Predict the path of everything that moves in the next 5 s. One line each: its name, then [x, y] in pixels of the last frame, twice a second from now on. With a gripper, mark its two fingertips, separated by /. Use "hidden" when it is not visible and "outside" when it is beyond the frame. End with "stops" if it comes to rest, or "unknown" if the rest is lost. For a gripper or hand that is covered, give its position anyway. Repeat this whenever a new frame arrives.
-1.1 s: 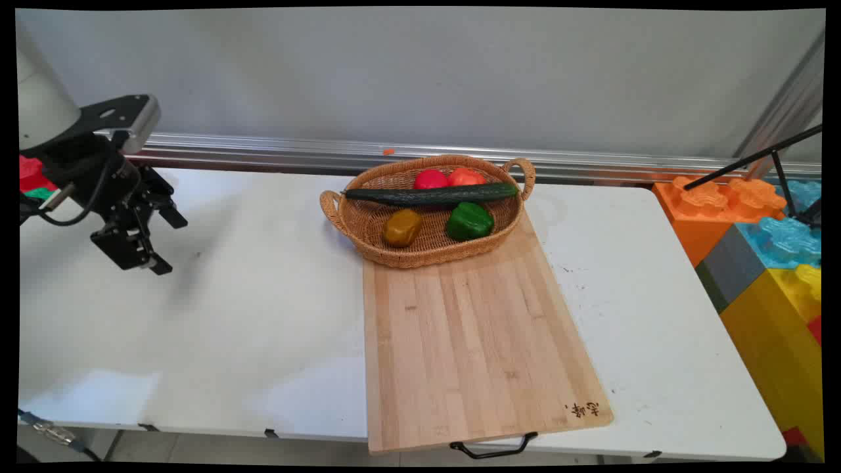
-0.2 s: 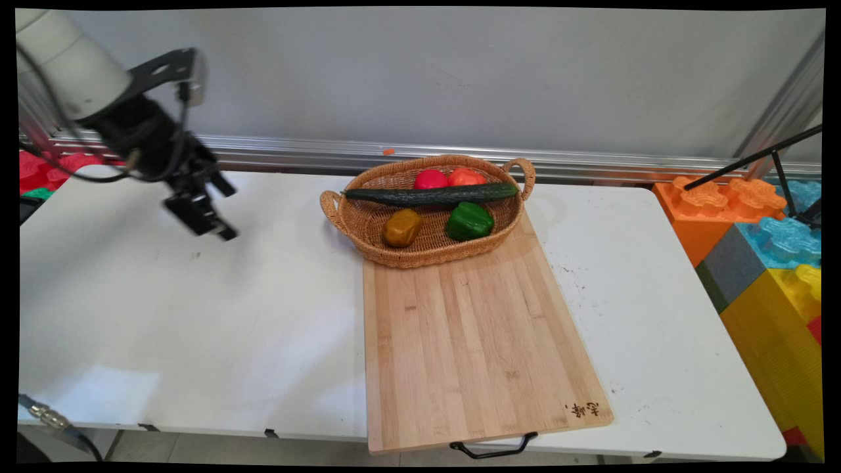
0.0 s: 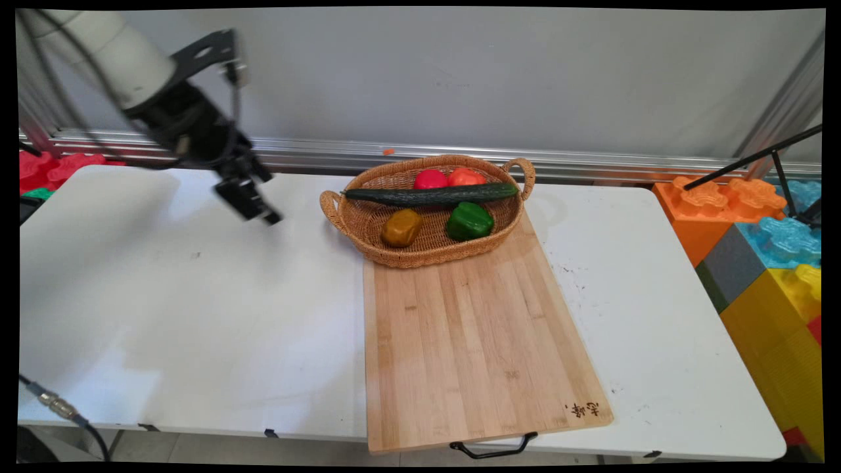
yellow bell pepper: [402, 227] [402, 227] [402, 227] [402, 227] [401, 227] [400, 227] [399, 227] [408, 218] [438, 191] [483, 209] [505, 252]
black robot gripper: [276, 219]/[268, 177] [363, 185]/[343, 146] [401, 185]/[385, 153] [420, 201]/[399, 174] [417, 218]/[396, 198] [415, 222]/[395, 203] [414, 226]/[394, 208] [423, 219]/[403, 202] [453, 190]/[433, 175] [497, 209]/[480, 191] [515, 259]/[502, 237]

